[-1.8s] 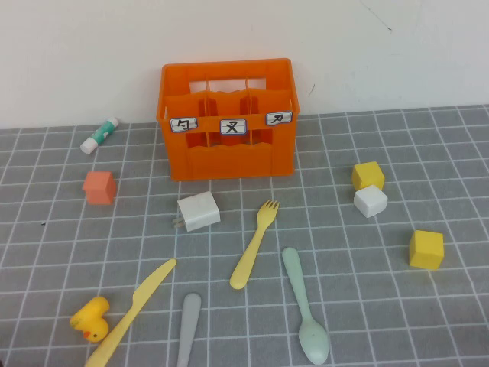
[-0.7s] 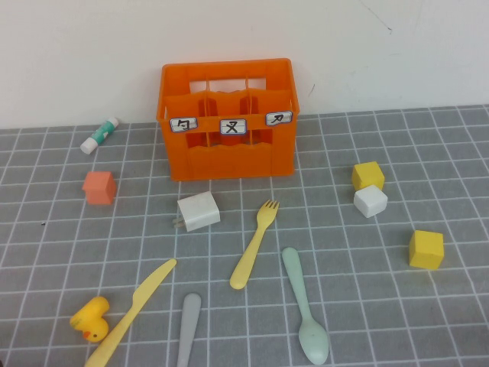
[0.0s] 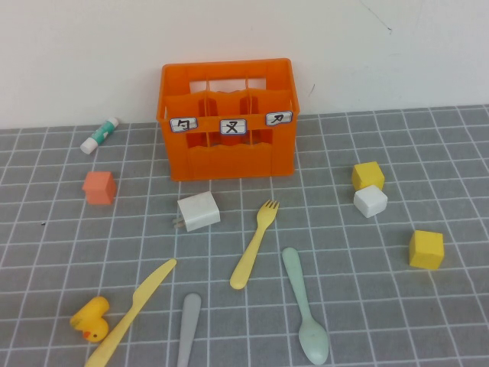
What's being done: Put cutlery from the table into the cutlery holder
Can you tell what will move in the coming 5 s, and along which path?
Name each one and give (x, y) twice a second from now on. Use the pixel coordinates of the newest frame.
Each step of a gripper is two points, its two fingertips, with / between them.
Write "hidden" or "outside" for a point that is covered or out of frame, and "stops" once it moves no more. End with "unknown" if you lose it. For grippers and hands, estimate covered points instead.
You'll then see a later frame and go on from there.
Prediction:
grey plastic fork: (185, 346) (185, 346) (185, 346) (185, 346) (185, 346) (185, 346) (185, 346) (185, 346) (185, 346) (167, 342) (166, 331)
robot's left gripper: outside outside outside (23, 293)/(23, 293) (142, 297)/(142, 297) (168, 310)/(169, 310) (174, 301)/(190, 302) (167, 306)/(200, 311) (162, 325)/(194, 332) (161, 328)/(179, 333) (184, 291)/(185, 291)

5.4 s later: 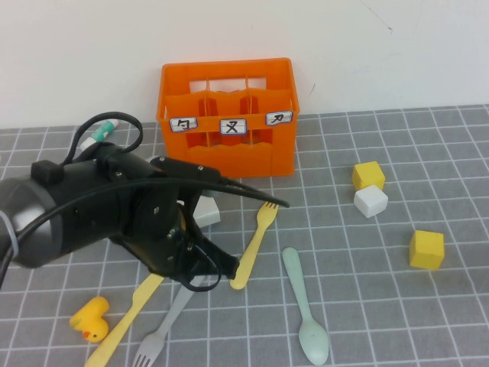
grey plastic fork: (168, 321) (168, 321) (168, 321) (169, 321) (178, 297) (214, 101) (213, 62) (218, 66) (228, 69) (230, 115) (226, 127)
robot's left gripper: (189, 269)/(189, 269) (169, 283)/(197, 291) (161, 292)/(184, 303) (171, 311)/(184, 318) (180, 294)/(188, 297) (216, 90)/(225, 93) (204, 60)/(212, 61) (232, 49)/(240, 51) (224, 57)/(231, 58) (214, 65)/(242, 70) (184, 11)/(186, 12)

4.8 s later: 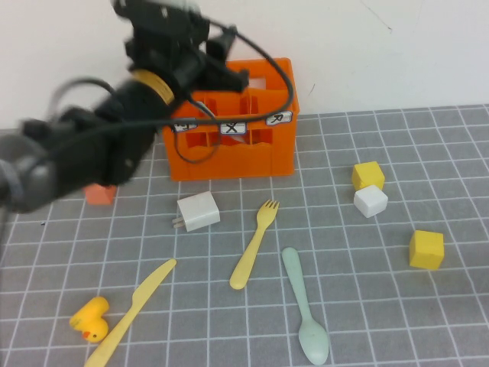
yellow plastic knife: (130, 315) (130, 315) (130, 315) (130, 315) (130, 315) (128, 315) (125, 315) (125, 315) (125, 315) (120, 304) (113, 296)
yellow rubber duck: (91, 320) (91, 320) (91, 320) (91, 320) hidden hidden hidden hidden hidden hidden (55, 265)
robot's left gripper: (208, 23)/(228, 29) (131, 70)/(131, 70) (189, 225)/(189, 225) (169, 307)/(169, 307) (119, 337)/(141, 340) (120, 358)/(141, 361) (49, 333)/(72, 336) (101, 322)/(104, 322) (102, 334)/(104, 333) (80, 341)/(81, 341) (48, 276)/(50, 276)

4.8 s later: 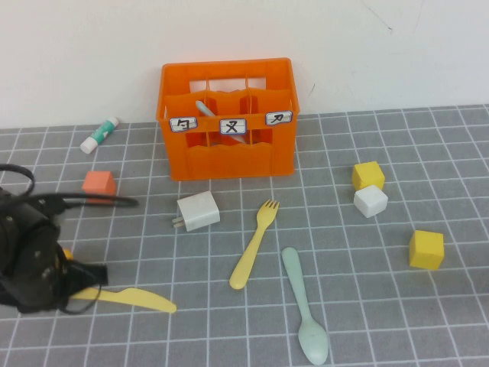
yellow plastic knife: (112, 297) (113, 296) (114, 295) (121, 287) (132, 275) stops
yellow rubber duck: (55, 265) hidden hidden (20, 261) (18, 260) (20, 258) stops
robot's left gripper: (46, 303)/(48, 303) (66, 262)/(67, 261) (56, 280)/(58, 280) (88, 268)/(89, 267) (124, 229)/(125, 229) (149, 242)/(150, 242) (141, 234)/(143, 234) (128, 226)/(129, 226) (128, 239)/(129, 238) (113, 245)/(139, 235) (123, 258)/(138, 253)

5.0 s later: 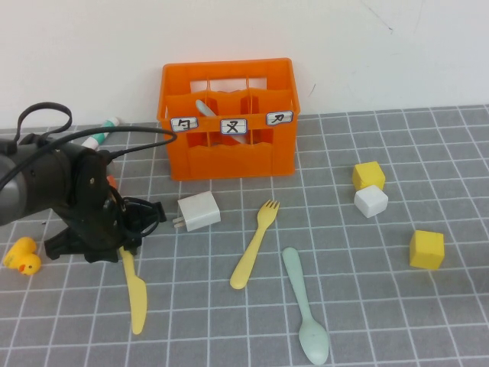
yellow plastic knife: (132, 277) (122, 279) (115, 281) (115, 281) (118, 280) (117, 280) (133, 189) (165, 37) (217, 10) (245, 25) (262, 47)
robot's left gripper: (123, 258)/(138, 253) (114, 249)/(119, 247) (104, 227)/(104, 227) (114, 261)/(114, 261) (110, 273)/(126, 269) (111, 271)/(118, 270) (102, 213)/(109, 211) (149, 1)/outside (217, 3)/(222, 3) (247, 16)/(251, 16) (262, 45)/(265, 45)

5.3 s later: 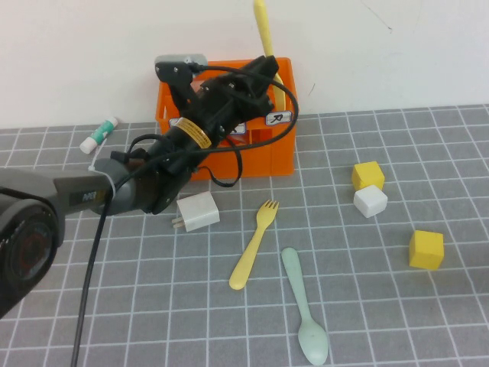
yellow plastic knife: (272, 61) (259, 103) stops
pale green plastic spoon: (306, 309) (306, 309) (306, 309) (306, 309) (306, 309) (306, 309) (306, 309) (309, 308) (317, 306) (324, 298) (329, 292)
robot's left gripper: (273, 65)/(279, 65) (265, 47)/(288, 48) outside outside outside outside outside outside outside outside outside
robot's right gripper: outside outside outside outside (444, 220)/(444, 220) (336, 277)/(336, 277) (285, 281)/(305, 265) (291, 282)/(313, 269) (297, 287)/(312, 274) (302, 286)/(309, 278) (295, 185)/(296, 185)

